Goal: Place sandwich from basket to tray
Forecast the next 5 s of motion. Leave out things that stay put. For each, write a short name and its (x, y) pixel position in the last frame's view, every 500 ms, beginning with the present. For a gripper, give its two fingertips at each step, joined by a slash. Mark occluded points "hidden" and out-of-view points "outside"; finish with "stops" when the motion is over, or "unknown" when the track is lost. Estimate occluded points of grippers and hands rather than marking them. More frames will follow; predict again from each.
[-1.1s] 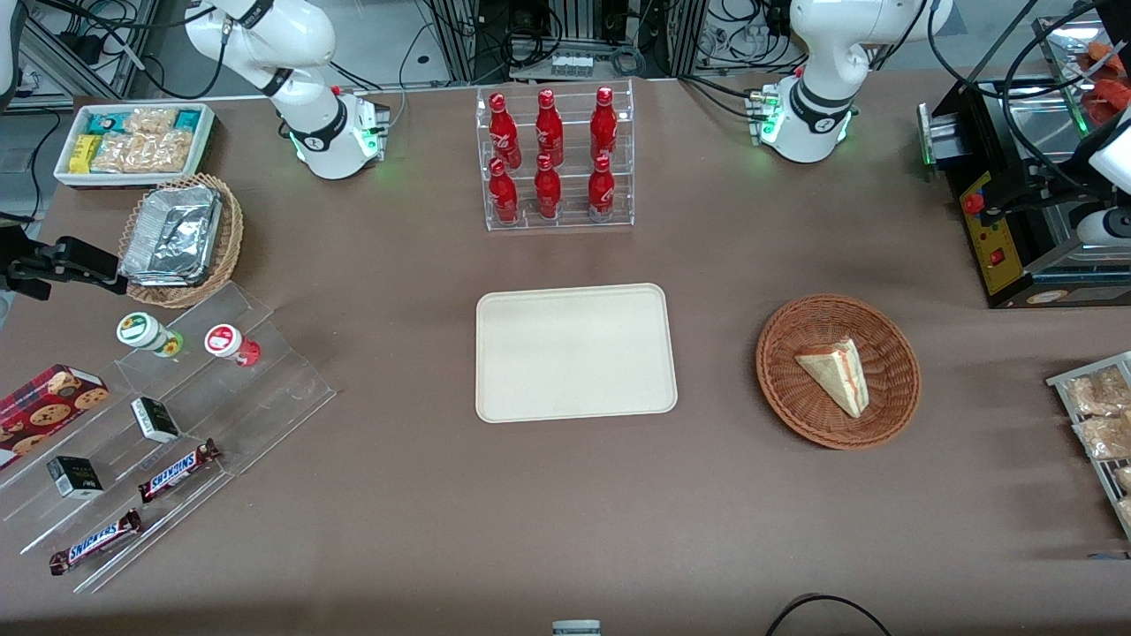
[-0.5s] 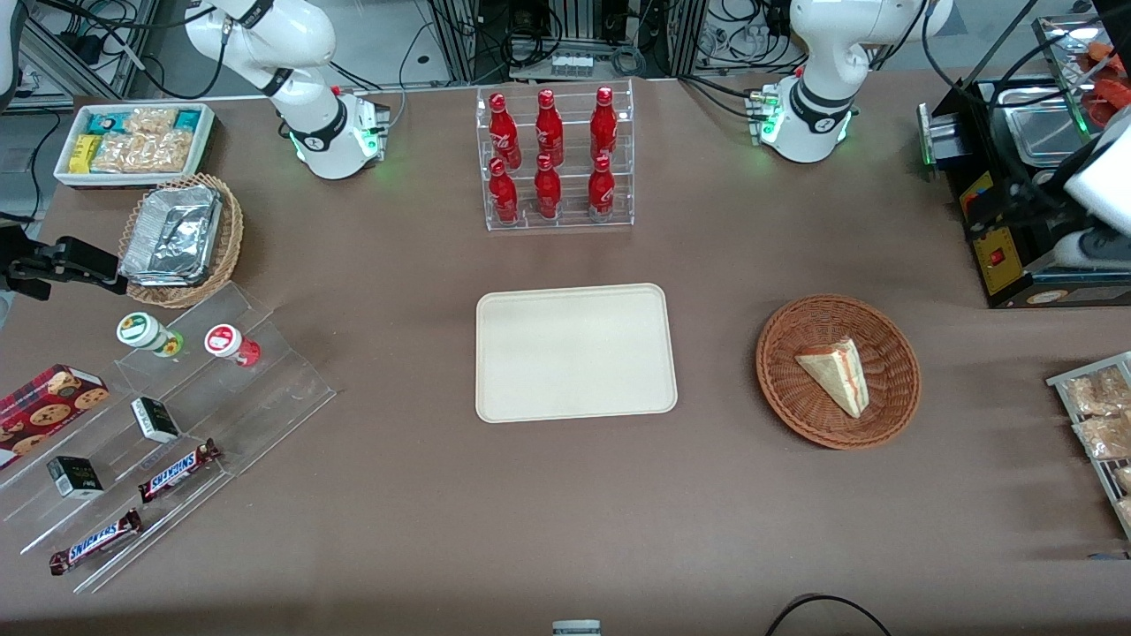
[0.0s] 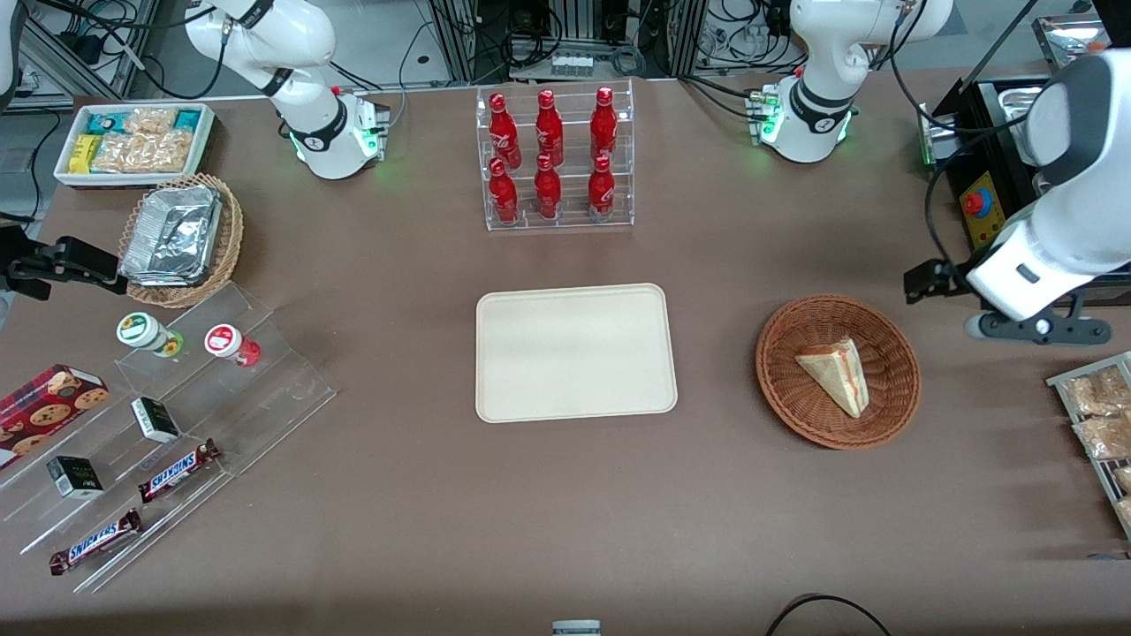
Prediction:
triangular sandwich: (839, 373) (839, 373) (839, 373) (839, 373) (839, 373) (839, 373) (840, 373) (838, 375) (810, 375) (714, 375) (630, 370)
gripper: (912, 298)/(979, 302) (866, 337)/(923, 327) (838, 347)/(883, 326) (827, 357)/(868, 334) (819, 358)/(858, 336) (821, 365)/(858, 341) (831, 365)/(844, 355) (837, 358)/(844, 352) (808, 354)/(817, 349) (708, 349)/(719, 346) (624, 346)/(634, 345)

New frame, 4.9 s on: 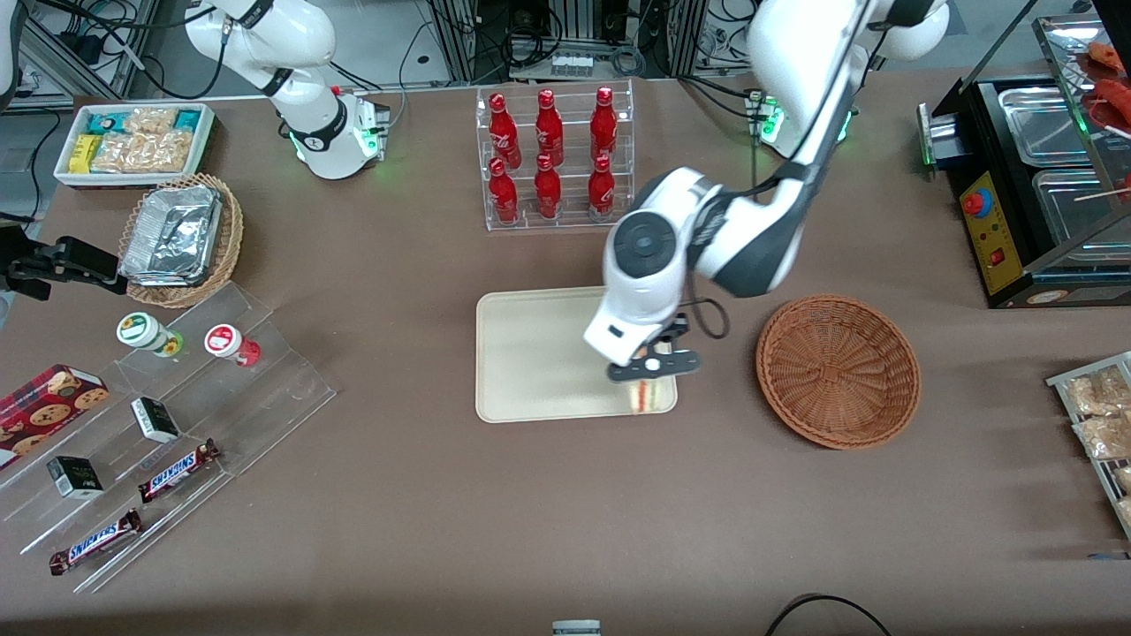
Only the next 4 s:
triangular sandwich: (642, 373) (593, 359) (578, 354) stops
gripper: (638, 348)/(648, 346) (588, 333)/(597, 332) (577, 332)/(586, 331) (563, 330)/(578, 329) (546, 332)/(593, 328) (592, 338)/(646, 326) (718, 323)/(781, 304) (818, 303)/(887, 288) (916, 272)/(987, 262)

